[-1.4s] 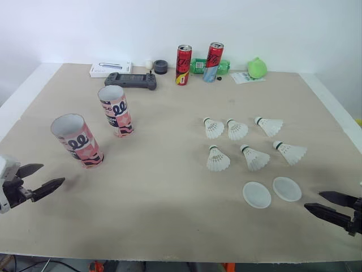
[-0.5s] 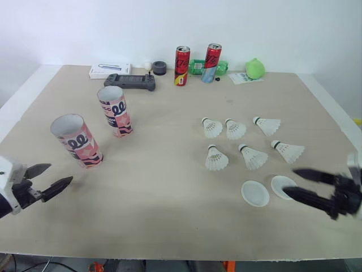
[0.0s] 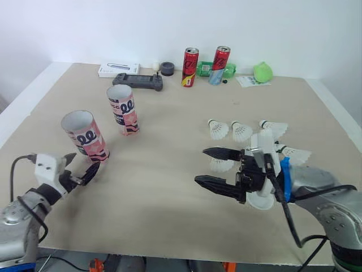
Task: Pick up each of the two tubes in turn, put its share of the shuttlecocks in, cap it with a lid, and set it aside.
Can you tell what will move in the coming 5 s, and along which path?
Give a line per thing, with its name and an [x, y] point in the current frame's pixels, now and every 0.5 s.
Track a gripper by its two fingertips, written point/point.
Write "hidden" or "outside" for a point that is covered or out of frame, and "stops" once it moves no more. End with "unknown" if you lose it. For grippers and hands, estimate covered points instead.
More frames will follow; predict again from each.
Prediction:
pink patterned tube: [87, 138] [85, 137] [84, 136] [90, 135] [110, 138] [122, 145] [130, 147] [135, 147] stops
white shuttlecock: [221, 160] [220, 160] [219, 159] [219, 159] [219, 158] [203, 152] [169, 148] [149, 147] [147, 147] [147, 146] [141, 146]
white shuttlecock: [217, 129] [217, 129] [216, 129] [216, 129] [216, 129] [216, 129] [216, 129] [216, 129] [216, 129] [214, 128] [177, 140]
left gripper: [76, 153]/[100, 162] [76, 150]/[102, 157] [75, 146]/[103, 152] [77, 131]/[97, 148] [96, 121]/[103, 146] [107, 129]/[112, 151] [115, 132]/[119, 153] [118, 134]/[123, 154] stops
right gripper: [203, 151]/[195, 178] [200, 151]/[190, 176] [198, 150]/[185, 173] [212, 160]/[193, 175] [220, 155]/[199, 162] [203, 156]/[195, 158] [173, 155]/[167, 157] [170, 139]/[159, 155] [215, 133]/[194, 137] [216, 130]/[207, 131] [180, 143]/[173, 146]

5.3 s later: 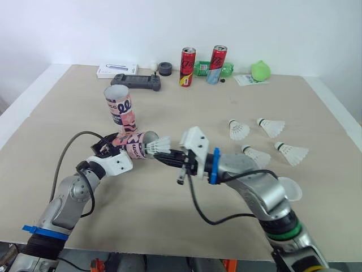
pink patterned tube: [134, 145] [139, 144] [144, 143] [146, 143] [148, 143] [150, 143] [146, 143] [145, 143] [149, 142] [154, 142] [163, 144]
white shuttlecock: [138, 146] [140, 144] [141, 143] [142, 143] [143, 143] [144, 143] [139, 143] [137, 143] [143, 144] [148, 145] [160, 149]
white shuttlecock: [155, 147] [152, 145] [149, 143] [149, 143] [150, 142] [150, 142] [146, 142] [144, 143] [149, 142] [154, 141] [164, 143]
white shuttlecock: [256, 158] [257, 158] [258, 158] [231, 153] [198, 147] [165, 141] [158, 142] [154, 142] [158, 140] [162, 138] [168, 137]
left gripper: [119, 133]/[123, 152] [123, 132]/[128, 151] [127, 131]/[133, 151] [129, 131]/[134, 151] [130, 131]/[135, 151] [131, 131]/[136, 151] [129, 131]/[135, 151] [128, 131]/[135, 151] [134, 132]/[143, 154] [140, 133]/[152, 156] [152, 142]/[169, 161]
right gripper: [159, 151]/[153, 155] [204, 157]/[189, 160] [249, 162]/[225, 165] [231, 156]/[211, 162] [197, 148]/[183, 156] [162, 139]/[156, 151] [157, 138]/[152, 150] [150, 141]/[149, 147] [160, 134]/[157, 146] [170, 127]/[166, 146] [205, 141]/[202, 163]

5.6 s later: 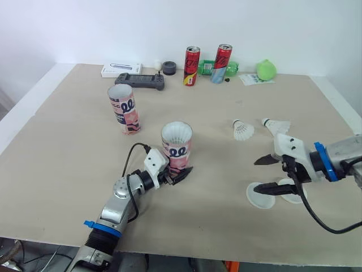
white round plastic lid: [261, 196] [259, 195] [238, 162] [198, 129] [185, 131] [185, 131] [186, 131] [185, 132] stops
right gripper: [254, 164]/[253, 189] [253, 174]/[252, 186] [233, 146]/[232, 150] [192, 113]/[191, 117] [177, 116]/[177, 120] [176, 118]/[177, 122] [177, 118]/[178, 123] [176, 119]/[177, 123] [175, 121]/[176, 125] [173, 114]/[178, 130] [172, 115]/[180, 136]

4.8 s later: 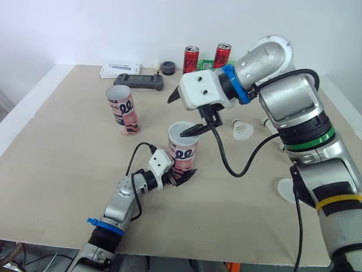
pink patterned tube: [183, 150] [183, 151] [183, 153] [183, 155] [179, 151] [170, 142] [186, 136] [295, 110] [357, 180] [356, 182] [357, 178]
pink patterned tube: [123, 110] [123, 110] [123, 113] [123, 112] [121, 111] [120, 110] [122, 110] [131, 108] [122, 113] stops
white shuttlecock: [182, 158] [182, 159] [182, 160] [182, 162] [179, 158] [170, 150] [185, 143] [288, 117] [356, 182] [355, 184] [356, 181]
white shuttlecock: [242, 130] [242, 130] [240, 132] [242, 131] [241, 131] [241, 131] [243, 131] [251, 134] [242, 131] stops
white round plastic lid: [183, 133] [183, 135] [183, 138] [183, 140] [180, 136] [170, 128] [189, 120] [315, 91] hidden hidden hidden
left gripper: [173, 156]/[197, 169] [173, 157]/[197, 169] [172, 158]/[196, 171] [169, 158]/[195, 175] [148, 157]/[159, 178] [147, 158]/[159, 179] [155, 153]/[168, 173] [196, 131]/[209, 154] [236, 152]/[248, 180] [213, 150]/[226, 175] [144, 138]/[164, 149]
right gripper: [167, 103]/[180, 135] [178, 133]/[179, 137] [178, 138]/[179, 141] [204, 120]/[200, 146] [190, 160]/[179, 180] [176, 149]/[161, 165] [191, 146]/[175, 157] [287, 130]/[262, 131] [361, 173]/[348, 181] [361, 184]/[337, 186] [272, 158]/[250, 169]

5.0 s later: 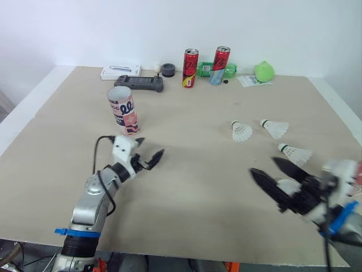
pink patterned tube: [357, 178] [358, 196] [356, 193] [356, 193] [356, 193] [355, 191] stops
pink patterned tube: [123, 111] [133, 108] [134, 107] [135, 105] [132, 106] [132, 112] [140, 121] [144, 123] [150, 123] [155, 123] [161, 122]
white shuttlecock: [356, 181] [357, 197] [356, 194] [356, 194] [356, 194] [355, 192] stops
white shuttlecock: [241, 131] [253, 135] [251, 134] [251, 134] [251, 134] [250, 133] [246, 131] [216, 128] [172, 125] [168, 123] [173, 122]
white shuttlecock: [296, 154] [309, 163] [307, 162] [307, 162] [307, 162] [305, 161] stops
white shuttlecock: [275, 128] [289, 134] [286, 133] [286, 133] [286, 133] [285, 132] [285, 131] [285, 132] [284, 131] [286, 131] [283, 131]
left gripper: [144, 138]/[164, 149] [118, 135]/[143, 137] [124, 124]/[149, 126] [126, 119]/[151, 121] [121, 116]/[143, 121] [118, 109]/[130, 124] [125, 106]/[129, 126] [129, 109]/[133, 129] [136, 112]/[140, 130] [141, 112]/[145, 130] [147, 111]/[150, 129]
right gripper: [272, 158]/[250, 169] [193, 139]/[176, 157] [187, 138]/[170, 157] [186, 138]/[168, 156] [203, 137]/[182, 151] [237, 134]/[214, 140] [247, 132]/[231, 135] [216, 132]/[209, 133] [198, 132]/[187, 135] [260, 134]/[232, 140] [313, 153]/[294, 150]

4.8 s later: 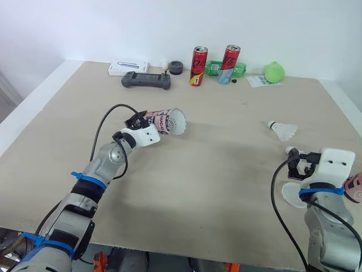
white shuttlecock: [173, 122] [173, 122] [173, 122] [173, 123] [170, 123] [167, 122] [166, 122] [166, 122] [162, 122] stops
white shuttlecock: [304, 159] [305, 160] [275, 146] [207, 117] [194, 119] [180, 121] [176, 122] [175, 122] [170, 121] stops
white shuttlecock: [283, 130] [284, 131] [284, 131] [282, 130] [282, 130] [282, 130] [283, 130] [231, 112] [189, 115] [178, 121] [176, 122]
left gripper: [147, 110]/[150, 129] [147, 111]/[150, 129] [148, 111]/[151, 130] [149, 112]/[153, 131] [150, 112]/[153, 131] [150, 112]/[153, 131] [149, 112]/[153, 130] [150, 112]/[153, 130] [149, 112]/[153, 130] [152, 112]/[155, 131] [154, 113]/[158, 131]
right gripper: [317, 153]/[293, 149] [308, 153]/[294, 152] [272, 143]/[265, 144] [221, 123]/[213, 125] [251, 125]/[237, 126] [282, 126]/[261, 127] [284, 128]/[273, 129] [229, 116]/[224, 118] [189, 122]/[184, 124] [178, 123]/[176, 127] [176, 121]/[175, 126]

